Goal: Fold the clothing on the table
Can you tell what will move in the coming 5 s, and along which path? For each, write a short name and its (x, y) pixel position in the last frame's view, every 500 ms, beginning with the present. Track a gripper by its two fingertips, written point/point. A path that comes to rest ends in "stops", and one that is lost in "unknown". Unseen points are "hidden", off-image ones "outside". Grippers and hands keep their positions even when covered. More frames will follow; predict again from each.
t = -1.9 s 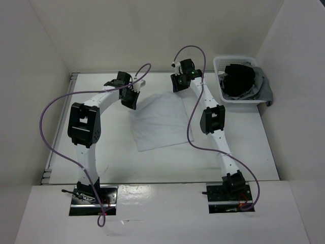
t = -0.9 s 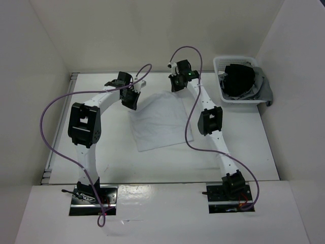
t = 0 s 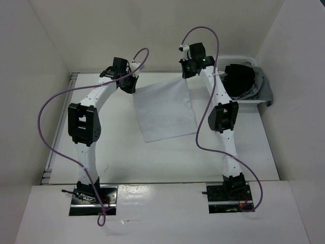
white cloth garment: (165, 111) (166, 113) (167, 114) (167, 117) (167, 120) (168, 123) (168, 125) (170, 126) stops
robot's left gripper: (134, 91)/(134, 91) (136, 100)/(136, 100) (136, 100)/(136, 100) (137, 104)/(137, 104) (138, 111)/(138, 111) (138, 114)/(138, 114) (138, 119)/(139, 119) (138, 123)/(139, 123) (138, 127)/(141, 132) (128, 119)/(133, 123) (84, 113)/(100, 114)
robot's right gripper: (183, 77)/(183, 77) (184, 81)/(184, 81) (186, 79)/(186, 79) (188, 88)/(188, 88) (189, 92)/(189, 92) (190, 105)/(190, 105) (191, 105)/(191, 105) (192, 111)/(192, 111) (193, 119)/(195, 115) (191, 123)/(194, 119) (172, 124)/(175, 119)

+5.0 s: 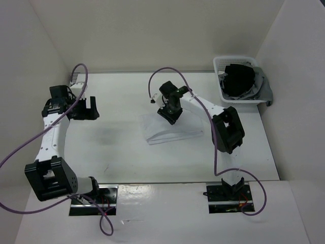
white cloth garment: (171, 128) (171, 128) (171, 128) (172, 128) (171, 131) (171, 131) (171, 130) (169, 129) (168, 127) (161, 121) (158, 117)
robot's left gripper: (83, 115)/(99, 115) (78, 123)/(94, 122) (78, 123)/(94, 122) (79, 122)/(95, 121) (95, 120)/(110, 123) (135, 119)/(145, 129) (154, 128)/(162, 139) (160, 121)/(169, 132) (157, 123)/(167, 133) (147, 114)/(159, 120) (143, 111)/(155, 116)
robot's right gripper: (172, 124)/(175, 119) (171, 123)/(174, 118) (173, 129)/(176, 125) (172, 138)/(174, 134) (170, 140)/(172, 136) (194, 119)/(198, 116) (203, 121)/(208, 118) (208, 120)/(214, 118) (207, 118)/(213, 115) (207, 116)/(212, 114) (204, 112)/(209, 110)

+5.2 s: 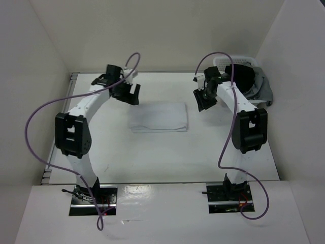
white cloth garment: (158, 117) (158, 117) (158, 117) (158, 117) (158, 118) (158, 119) (156, 120) (154, 123) stops
robot's left gripper: (126, 99)/(139, 104) (118, 114)/(127, 116) (122, 108)/(130, 110) (126, 106)/(132, 108) (132, 107)/(136, 108) (134, 110)/(134, 110) (130, 117)/(130, 117) (127, 121)/(127, 121) (127, 122)/(127, 122) stops
robot's right gripper: (200, 111)/(205, 109) (196, 114)/(200, 113) (198, 116)/(203, 114) (199, 115)/(203, 114) (199, 115)/(203, 114) (199, 116)/(203, 114) (191, 121)/(196, 120) (182, 127)/(186, 126) (179, 125)/(185, 125) (179, 126)/(184, 126) (178, 126)/(182, 127)

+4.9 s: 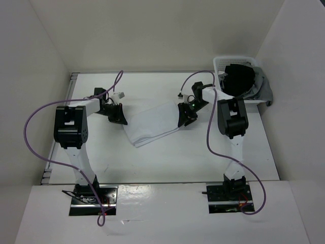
white cloth garment: (153, 124) (153, 124) (154, 125) (154, 125) (154, 125) (155, 125) (154, 125) (149, 127) (144, 129) (142, 131) (141, 133)
robot's right gripper: (178, 126)/(182, 127) (181, 124)/(185, 125) (181, 123)/(186, 124) (180, 123)/(185, 125) (180, 125)/(183, 126) (182, 126)/(182, 126) (183, 118)/(183, 118) (171, 119)/(171, 119) (158, 122)/(158, 122) (150, 124)/(150, 124) (145, 132)/(145, 132)

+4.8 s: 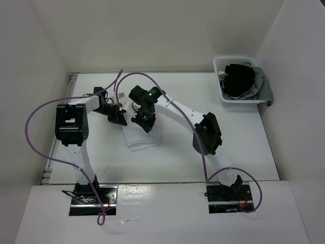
white cloth garment: (142, 133) (140, 134) (140, 134) (140, 135) (140, 135) (140, 135) (140, 135) (140, 135) (142, 135) (146, 135) (150, 135)
robot's left gripper: (127, 125)/(127, 125) (127, 125)/(127, 125) (127, 125)/(127, 125) (127, 125)/(127, 125) (123, 124)/(131, 123) (94, 112)/(105, 111) (143, 112)/(147, 115) (141, 128)/(143, 129) (136, 137)/(138, 136) (135, 141)/(136, 138) (149, 135)/(150, 134)
robot's right gripper: (147, 132)/(147, 132) (140, 135)/(140, 135) (136, 140)/(136, 140) (132, 146)/(133, 140) (137, 137)/(140, 124) (172, 122)/(180, 111) (193, 126)/(204, 117) (197, 126)/(209, 118) (195, 128)/(207, 120) stops

